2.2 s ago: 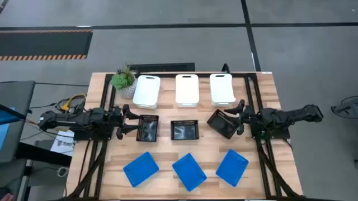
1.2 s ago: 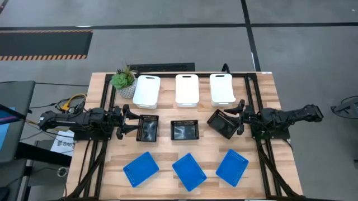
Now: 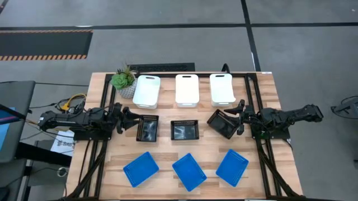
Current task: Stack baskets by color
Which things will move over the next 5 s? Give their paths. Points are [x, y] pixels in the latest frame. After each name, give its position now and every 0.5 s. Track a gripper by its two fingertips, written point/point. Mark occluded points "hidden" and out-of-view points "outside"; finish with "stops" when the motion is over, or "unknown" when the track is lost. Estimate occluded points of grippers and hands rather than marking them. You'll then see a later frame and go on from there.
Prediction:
robot's left gripper: [142, 117]/[140, 122] [138, 104]/[137, 104] [136, 94]/[133, 94] [156, 92]/[159, 93] [164, 90]/[171, 92] [172, 90]/[179, 93] [184, 93]/[190, 98] [187, 95]/[190, 103] [186, 99]/[189, 107] [184, 101]/[185, 105] [182, 98]/[182, 98]
robot's right gripper: [223, 117]/[224, 111] [225, 114]/[225, 109] [227, 108]/[226, 106] [233, 89]/[235, 87] [230, 90]/[234, 89] [229, 94]/[233, 93] stops

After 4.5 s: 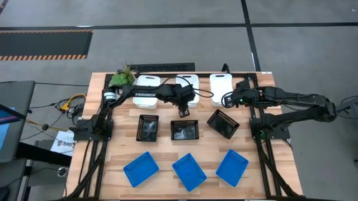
white plastic basket: [187, 90] [186, 84] [195, 88] [203, 97] [205, 99] [206, 98] [207, 97] [209, 96] [212, 90] [214, 80] [222, 49]
robot's left gripper: [184, 101]/[185, 105] [182, 98]/[182, 98] [185, 101]/[185, 101] [188, 108]/[188, 108] [187, 106]/[187, 106] [188, 106]/[188, 106] [190, 103]/[190, 103] [192, 103]/[192, 103] [198, 99]/[196, 101] [198, 81]/[198, 90] [193, 68]/[201, 71]
robot's right gripper: [229, 96]/[233, 95] [229, 96]/[233, 95] [234, 89]/[238, 88] [223, 85]/[229, 81] [219, 90]/[225, 86] [224, 86]/[230, 81] [218, 93]/[224, 87] [222, 89]/[222, 88] [226, 85]/[226, 85] [229, 73]/[229, 73] [235, 51]/[236, 51]

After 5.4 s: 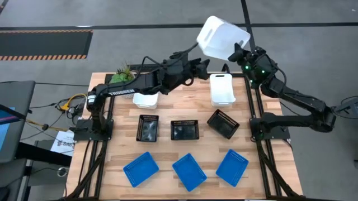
white plastic basket: [223, 39] [214, 41] [210, 44] [210, 47] [199, 55] [170, 73] [152, 81] [147, 87] [145, 90] stops
robot's left gripper: [201, 59]/[209, 60] [199, 57]/[207, 58] [199, 55]/[201, 55] [195, 48]/[195, 48] [187, 51]/[187, 51] [154, 69]/[154, 69] [139, 74]/[139, 74] [136, 81]/[136, 81] [135, 84]/[135, 84] [133, 84]/[136, 86] [138, 74]/[143, 78]
robot's right gripper: [235, 43]/[235, 43] [224, 46]/[224, 46] [225, 45]/[225, 45] [216, 56]/[221, 53] [214, 82]/[221, 76] [216, 92]/[222, 86] stops

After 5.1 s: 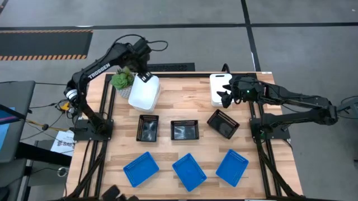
robot's left gripper: [140, 68]/[144, 73] [144, 85]/[149, 88] [152, 91]/[158, 94] [151, 96]/[156, 99] [154, 96]/[154, 96] [153, 94]/[153, 94] [148, 97]/[148, 97] [148, 98]/[148, 98] [147, 98]/[150, 100] [150, 97]/[155, 99] [171, 86]/[175, 87]

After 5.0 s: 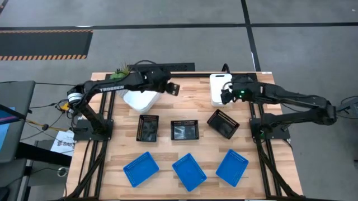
white plastic basket: [222, 90] [222, 90] [198, 99] [197, 100] [197, 100] [198, 101] [199, 97] [185, 87] [147, 84] [142, 89] [142, 90]
robot's left gripper: [171, 86]/[175, 87] [171, 74]/[176, 76] [161, 72]/[166, 74] [174, 85]/[179, 87] [185, 97]/[190, 101] [185, 100]/[188, 102] [191, 94]/[191, 94] [165, 72]/[165, 72] [133, 81]/[133, 81] [132, 84]/[132, 84] [130, 87]/[130, 87]
robot's right gripper: [221, 90]/[229, 87] [218, 93]/[226, 91] [190, 103]/[195, 100] [208, 90]/[213, 87] [221, 89]/[227, 87] [220, 92]/[226, 89] stops

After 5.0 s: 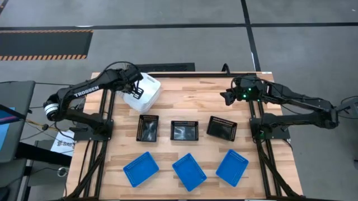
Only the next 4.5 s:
white plastic basket: [142, 94] [144, 93] [145, 92] [147, 92] stops
white plastic basket: [142, 90] [144, 88] [145, 89] [147, 90] [149, 91] stops
black plastic basket: [148, 128] [148, 128] [148, 128] [148, 128] [148, 128] [148, 128] [148, 128] [150, 129] [153, 130] [157, 132]
robot's left gripper: [130, 87]/[130, 87] [132, 82]/[132, 82] [133, 86]/[133, 86] [134, 91]/[135, 91] [138, 87]/[145, 89] [144, 74]/[151, 77] [144, 109]/[150, 114] [138, 127]/[145, 130] [139, 133]/[145, 135] [148, 135]/[148, 135]
robot's right gripper: [219, 94]/[226, 90] [219, 94]/[226, 90] [219, 94]/[226, 91] [219, 94]/[226, 90] [219, 94]/[226, 90] [221, 97]/[228, 94] [218, 107]/[225, 103] [217, 112]/[223, 108] stops

